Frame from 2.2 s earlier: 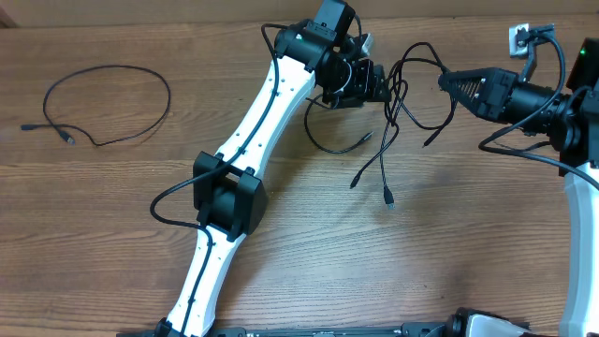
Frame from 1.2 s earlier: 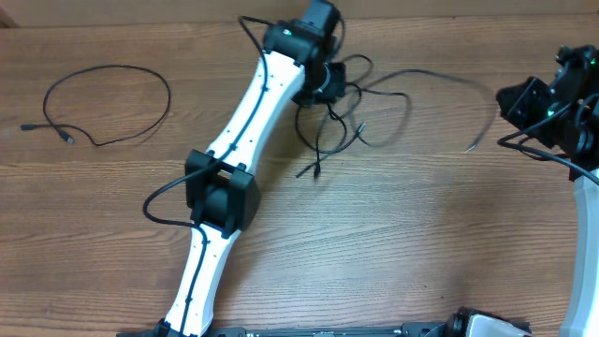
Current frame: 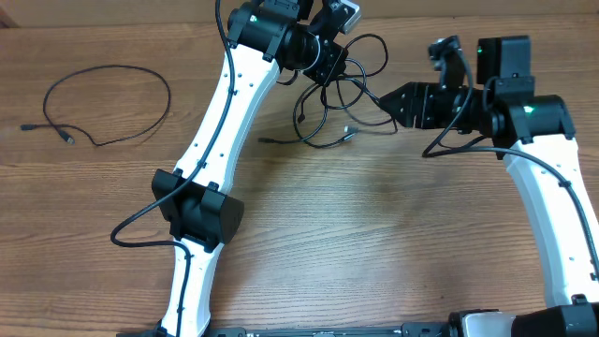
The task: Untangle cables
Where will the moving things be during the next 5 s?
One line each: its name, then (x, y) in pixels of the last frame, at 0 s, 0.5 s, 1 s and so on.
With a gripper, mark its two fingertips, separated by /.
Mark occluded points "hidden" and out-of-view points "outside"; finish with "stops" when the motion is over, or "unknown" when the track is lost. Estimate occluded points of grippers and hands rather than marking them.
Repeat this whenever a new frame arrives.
black cable with silver plug: (334, 96) (343, 99) (339, 87) (334, 79) (330, 73) (334, 72) (336, 71) (329, 66) (283, 66) (250, 57) (221, 71)
black USB cable: (332, 109) (335, 112) (324, 106) (317, 103) (311, 102) (315, 105) (317, 107) (319, 101) (330, 108) (417, 123) (445, 130)
robot's left gripper: (343, 68)/(344, 68) (348, 72)/(348, 73) (337, 55)/(338, 56) (339, 47)/(339, 47) (339, 45)/(339, 45) (341, 41)/(341, 41) (343, 42)/(343, 42) (336, 36)/(336, 35) (262, 6)/(262, 6) outside (193, 25)/(193, 25)
robot's right gripper: (382, 105)/(403, 102) (380, 112)/(398, 100) (374, 134)/(391, 122) (362, 143)/(378, 129) (337, 152)/(345, 131) (302, 154)/(315, 130) (300, 151)/(311, 132) (307, 143)/(307, 143) (390, 146)/(390, 146) (500, 131)/(500, 131) (494, 127)/(494, 127)

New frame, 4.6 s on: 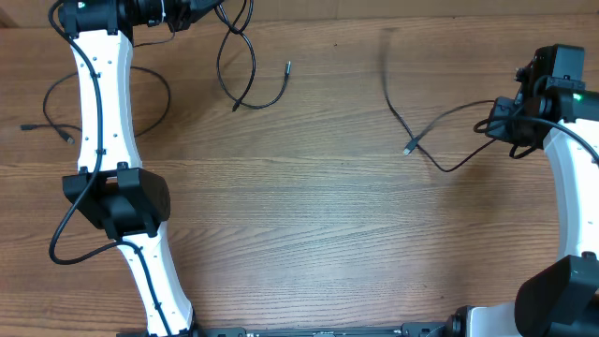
black cable with silver plug: (245, 54) (215, 75) (222, 77) (226, 76) (225, 72) stops
black USB cable: (438, 126) (446, 131) (451, 136) (454, 139) (457, 139) (457, 139) (457, 139) (454, 141) (429, 153) (376, 121) (178, 116)
robot's left gripper: outside (185, 22)/(185, 22) (210, 30)/(210, 30) (207, 63)/(242, 44) (269, 47)/(312, 40) (391, 34)/(429, 60) (432, 103)/(457, 129) (431, 120)/(441, 130) (406, 130)/(406, 130) (325, 75)/(325, 76) (130, 48)/(131, 48)
robot's right gripper: (501, 129)/(501, 129) (490, 126)/(490, 126) (486, 122)/(487, 122) (481, 119)/(491, 122) (467, 105)/(509, 129) (542, 108)/(572, 150) (545, 108)/(576, 150) (545, 109)/(575, 151) (543, 110)/(574, 151) (532, 106)/(560, 147) (521, 102)/(548, 143)

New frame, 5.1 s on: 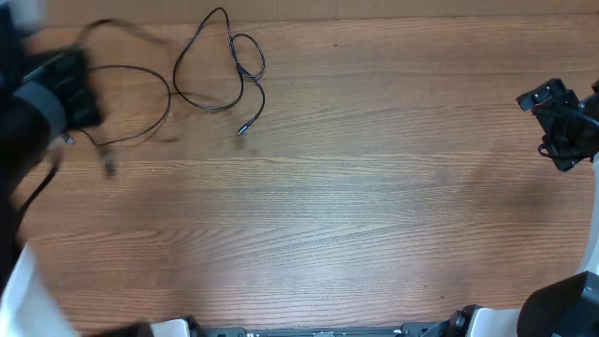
black USB cable: (131, 117) (108, 168) (115, 201) (126, 213) (126, 221) stops
robot's left gripper: (76, 62)/(76, 62) (5, 119)/(6, 118) (34, 163)/(34, 163) (93, 239)/(89, 225) (121, 219)/(121, 175) (125, 165)/(153, 124) (138, 191)/(182, 158) (144, 224)/(185, 194) (141, 231)/(182, 199) stops
robot's right gripper: (521, 102)/(547, 143) (520, 104)/(546, 145) (520, 104)/(546, 145) (520, 104)/(547, 144) (520, 104)/(546, 145) (524, 98)/(559, 133) (489, 143)/(552, 149) (484, 213)/(551, 207) (506, 178)/(583, 166) (517, 169)/(597, 158) (487, 146)/(557, 139)

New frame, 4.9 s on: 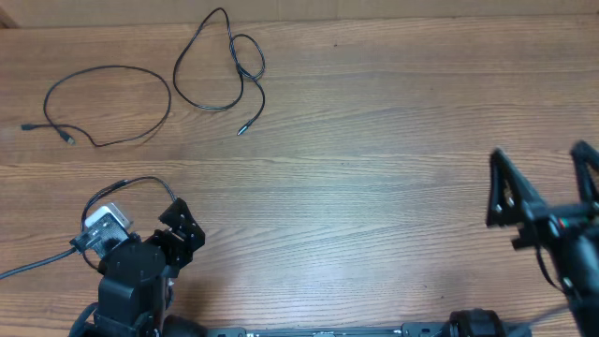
robot's left gripper: (140, 234)/(181, 202) (140, 235)/(182, 202) (140, 235)/(182, 202) (140, 235)/(182, 202) (140, 235)/(182, 202) (140, 235)/(182, 202) (133, 244)/(173, 208) (108, 244)/(155, 216) (141, 203)/(188, 192) (162, 200)/(210, 196) (167, 199)/(215, 198)
robot's right gripper: (498, 151)/(572, 142) (469, 172)/(530, 169) (446, 184)/(498, 183) (440, 187)/(489, 187) stops

